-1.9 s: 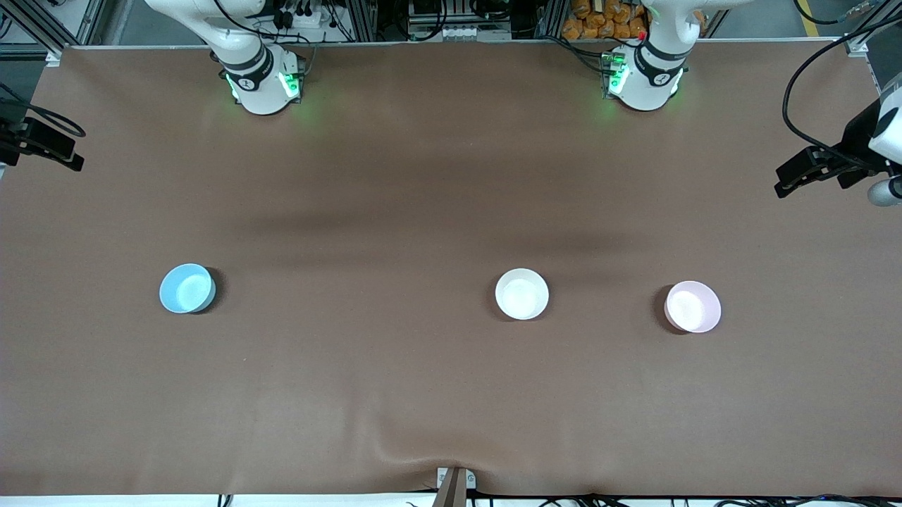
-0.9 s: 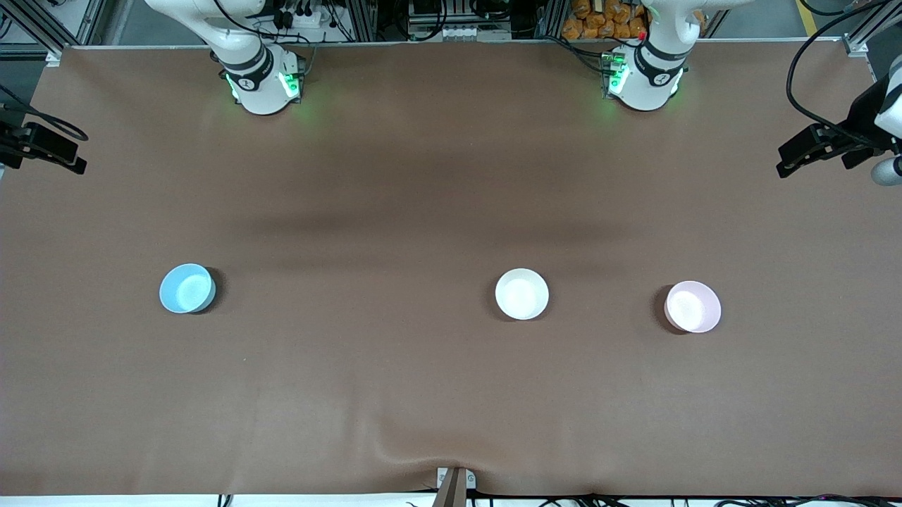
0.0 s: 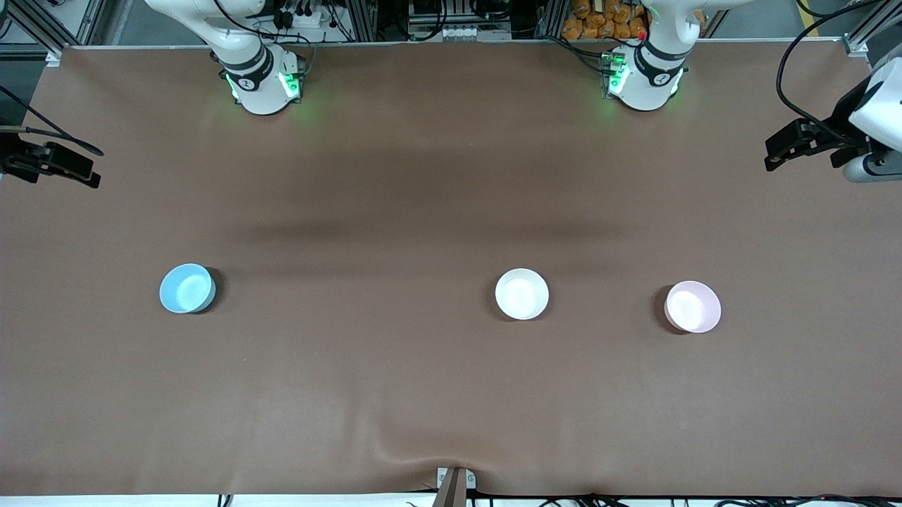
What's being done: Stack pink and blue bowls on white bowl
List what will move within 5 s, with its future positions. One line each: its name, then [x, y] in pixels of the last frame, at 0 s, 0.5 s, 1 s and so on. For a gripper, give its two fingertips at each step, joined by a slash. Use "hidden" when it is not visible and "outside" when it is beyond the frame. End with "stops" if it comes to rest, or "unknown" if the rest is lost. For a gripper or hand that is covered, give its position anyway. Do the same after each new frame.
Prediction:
robot's left gripper: [769, 166]/[829, 163] [769, 167]/[829, 163] [768, 167]/[827, 163] [771, 176]/[829, 170] [767, 193]/[822, 187] [758, 225]/[808, 219] [734, 260]/[779, 253] [727, 292]/[765, 283] [711, 303]/[746, 295] [703, 306]/[732, 299] [709, 305]/[713, 304]
robot's right gripper: [39, 178]/[96, 182] [50, 186]/[105, 190] [50, 187]/[105, 191] [45, 187]/[101, 191] [25, 185]/[84, 190] [22, 181]/[80, 187] [24, 180]/[82, 185] [53, 164]/[106, 166] [55, 157]/[108, 158] stops

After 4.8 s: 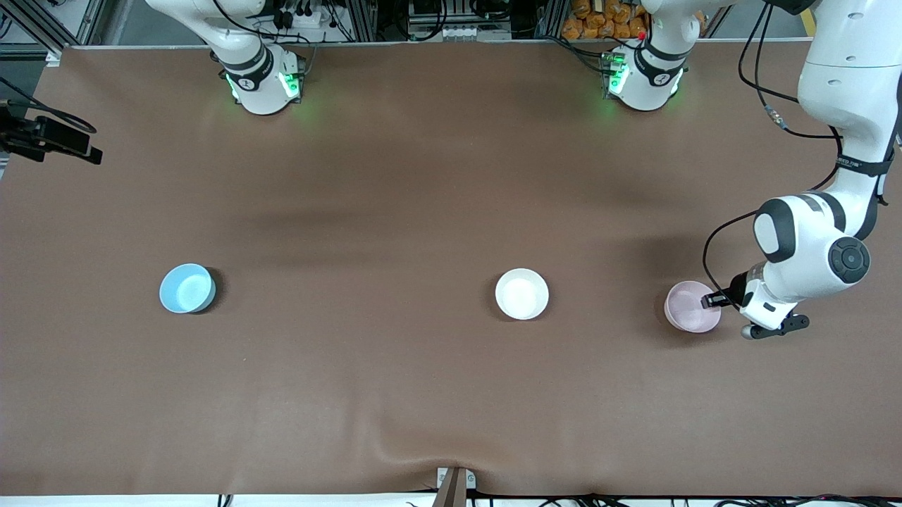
pink bowl: [692, 307] [691, 308] [655, 307] [600, 293] [546, 279] [530, 283] [524, 285] stops
robot's left gripper: [704, 305]/[718, 301] [711, 307]/[712, 306] [678, 307]/[679, 307] [619, 290]/[620, 289] [566, 274]/[567, 274] [551, 279]/[552, 278] [545, 279]/[546, 279] [539, 285]/[552, 282] [561, 297]/[599, 288] [642, 290]/[686, 276] [729, 254]/[783, 244]
robot's right gripper: [46, 156]/[99, 158] [48, 156]/[100, 158] [44, 155]/[96, 157] [34, 154]/[86, 157] [31, 153]/[83, 157] [30, 153]/[82, 157] [30, 153]/[82, 157] [30, 153]/[82, 157] [30, 153]/[82, 157] [29, 153]/[82, 157] [23, 160]/[73, 167]

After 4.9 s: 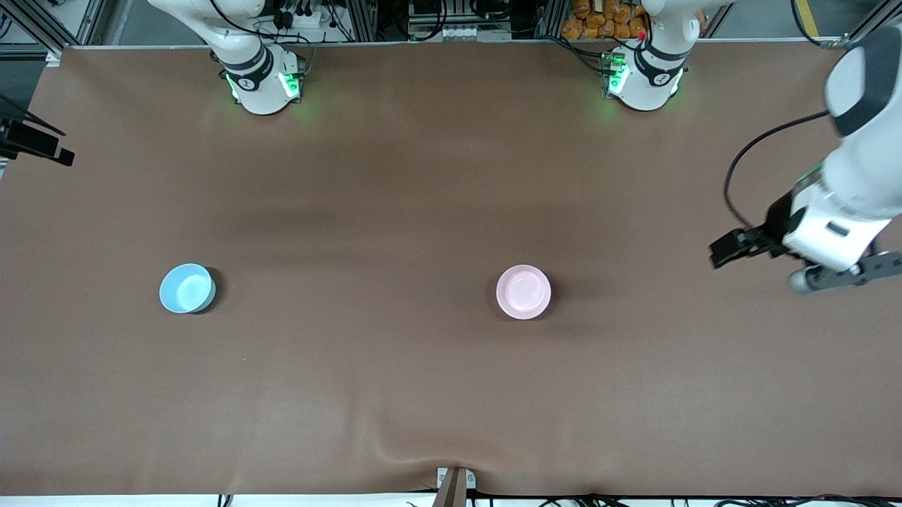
blue bowl: [187, 289] [187, 289] [187, 289] [187, 289] [187, 289] [187, 289] [187, 289] [189, 293] [187, 297] [207, 303] [261, 305]
robot's left gripper: [714, 264]/[766, 253] [751, 241]/[808, 233] [775, 219]/[834, 209] [757, 201]/[815, 192] [749, 178]/[806, 170] [747, 176]/[804, 168] [751, 173]/[808, 163] [742, 171]/[798, 163] stops
robot's right gripper: [20, 154]/[71, 160] [50, 202]/[95, 210] [74, 226]/[117, 235] [118, 267]/[156, 274] [137, 276]/[173, 280] [146, 283]/[181, 287] [153, 291]/[180, 294] [167, 293]/[169, 293] [163, 293]/[164, 293] [182, 303]/[183, 303] [241, 306]/[242, 306]

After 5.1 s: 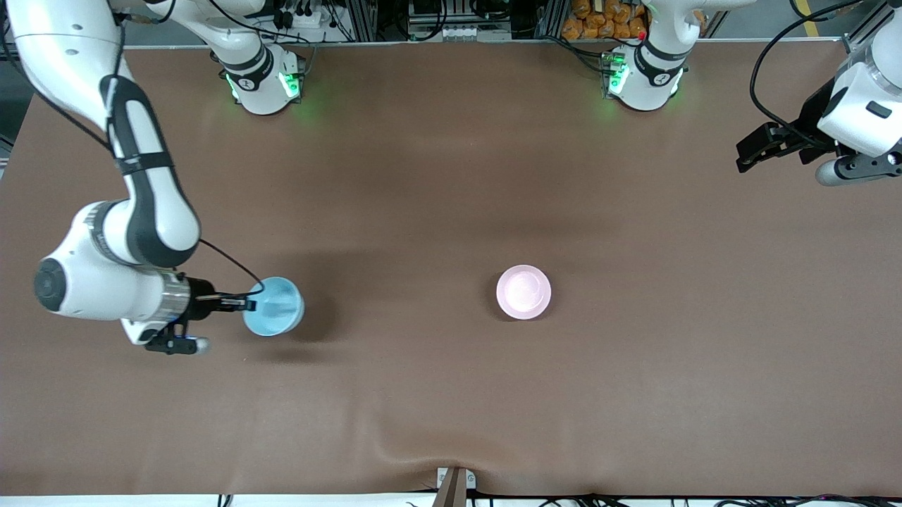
blue bowl: [273, 306] [365, 283] [443, 276] [486, 284] [514, 287] [517, 285] stops
robot's left gripper: [742, 167]/[799, 159] [745, 166]/[802, 157] [770, 167]/[828, 160] [774, 167]/[833, 160] [774, 167]/[832, 160] [774, 167]/[832, 160] [771, 167]/[829, 161] [774, 165]/[833, 158] [778, 162]/[837, 156] [773, 161]/[833, 156] [770, 162]/[830, 156]
robot's right gripper: [253, 305]/[254, 305] [337, 288]/[338, 288] [429, 277]/[430, 277] [465, 288]/[466, 288] [492, 287]/[493, 287] [495, 285]/[496, 284] [488, 285]/[499, 285] [475, 285]/[510, 283] [415, 304]/[453, 307] [242, 309]/[280, 320] [125, 250]/[173, 254]

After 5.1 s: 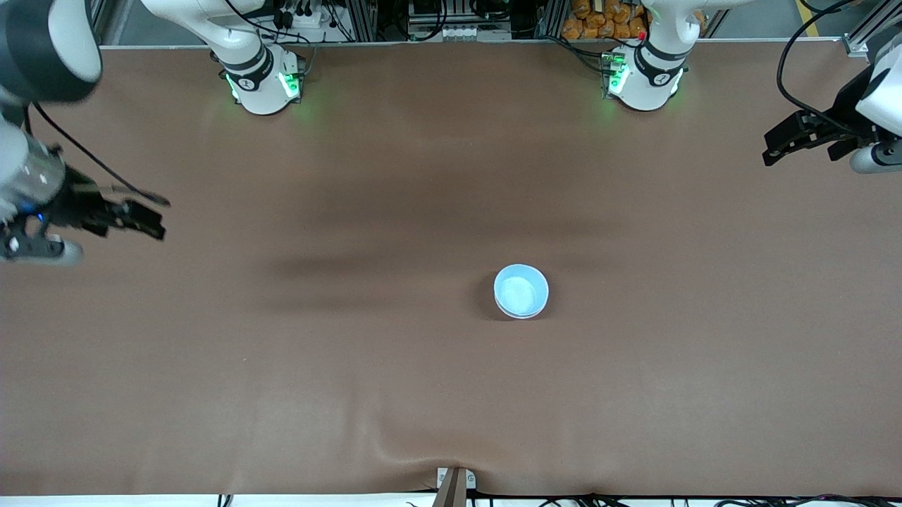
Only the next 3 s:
robot's right gripper: [108, 232]/[160, 234] [61, 196]/[120, 196] [61, 193]/[120, 192] [60, 188]/[119, 187] [54, 185]/[114, 184] stops

